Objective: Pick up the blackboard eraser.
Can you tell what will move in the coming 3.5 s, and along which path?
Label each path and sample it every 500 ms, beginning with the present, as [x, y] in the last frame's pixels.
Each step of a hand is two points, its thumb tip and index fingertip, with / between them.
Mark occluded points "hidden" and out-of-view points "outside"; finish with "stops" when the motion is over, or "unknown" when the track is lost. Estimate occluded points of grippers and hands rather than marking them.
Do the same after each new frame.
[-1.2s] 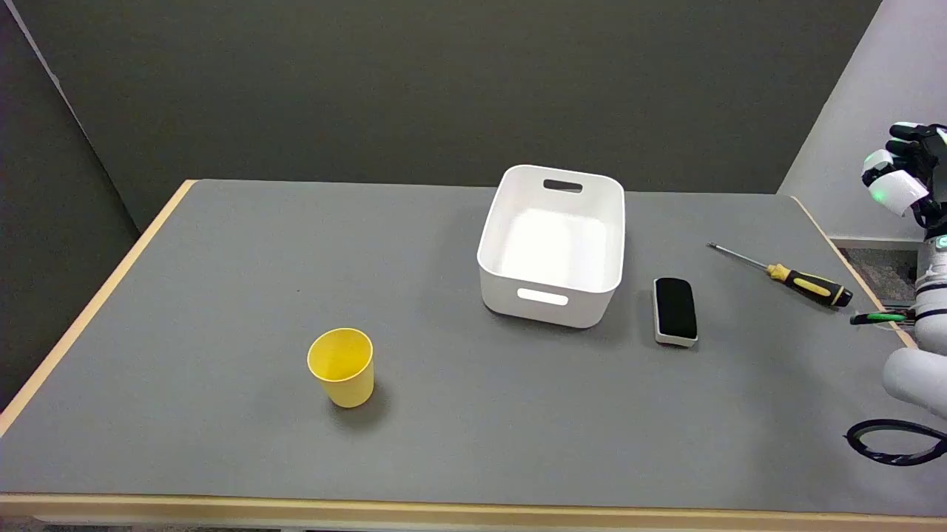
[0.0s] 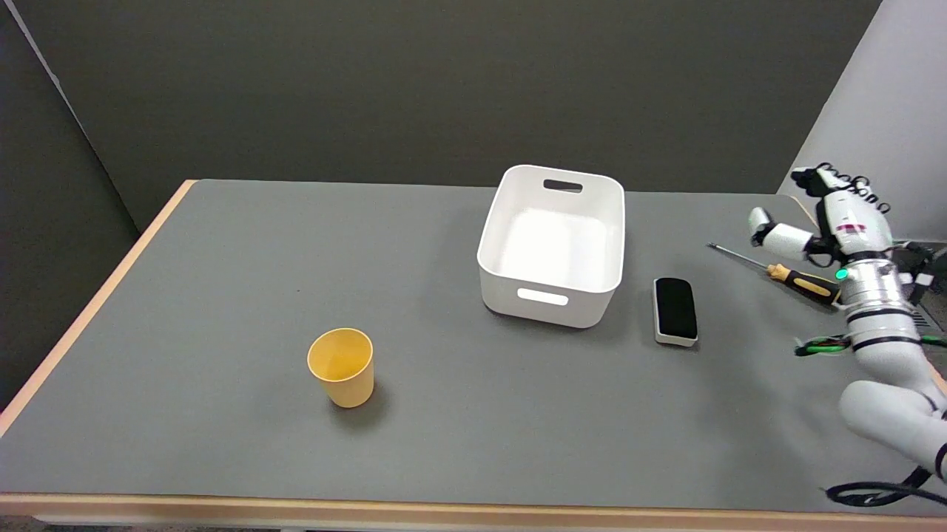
white five-fingered robot hand: [758, 214]/[795, 174] [712, 224]/[762, 180] [680, 267]/[741, 225] [664, 302]/[729, 270] [654, 307]/[718, 281] [638, 310]/[700, 288] [635, 307]/[691, 287] [641, 309]/[682, 281]

